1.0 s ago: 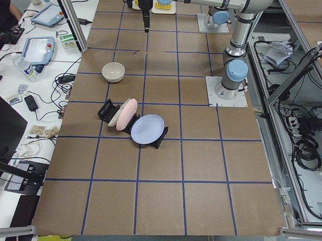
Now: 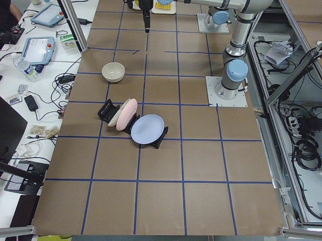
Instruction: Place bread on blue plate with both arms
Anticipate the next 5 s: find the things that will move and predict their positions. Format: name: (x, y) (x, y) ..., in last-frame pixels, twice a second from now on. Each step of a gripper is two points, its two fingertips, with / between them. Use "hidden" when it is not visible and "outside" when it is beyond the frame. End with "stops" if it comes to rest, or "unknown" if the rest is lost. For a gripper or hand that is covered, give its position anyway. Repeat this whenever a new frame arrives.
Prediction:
left gripper: (147, 33)/(147, 29) (147, 35)/(147, 32) (146, 38)/(147, 34) (147, 48)/(149, 44) (151, 69)/(154, 64) (159, 104)/(164, 99) (163, 133)/(168, 129) (162, 138)/(168, 134) (161, 139)/(167, 134) (161, 140)/(165, 135) (162, 138)/(164, 136)

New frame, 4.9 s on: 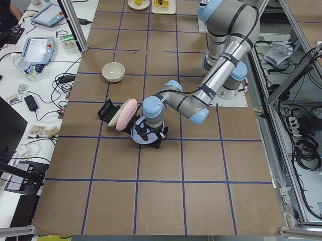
blue plate: (147, 129) (149, 128) (154, 123) (149, 93) (143, 63) (128, 38) (134, 42) (141, 47) (145, 49) stops
yellow ridged bread: (161, 3) (160, 1) hidden hidden hidden hidden hidden hidden (145, 14) (145, 33) (145, 42)
left gripper: (162, 139)/(164, 136) (163, 138)/(165, 136) (168, 131)/(170, 129) (158, 100)/(161, 98) (149, 71)/(151, 68) (136, 46)/(137, 44) (140, 50)/(141, 48) (144, 55)/(145, 53) (147, 52)/(148, 49) (148, 38)/(148, 35) (148, 35)/(148, 32)
right gripper: (160, 5)/(160, 2) outside outside outside outside outside outside outside (145, 15)/(145, 12) (144, 35)/(144, 31) (142, 38)/(142, 34)

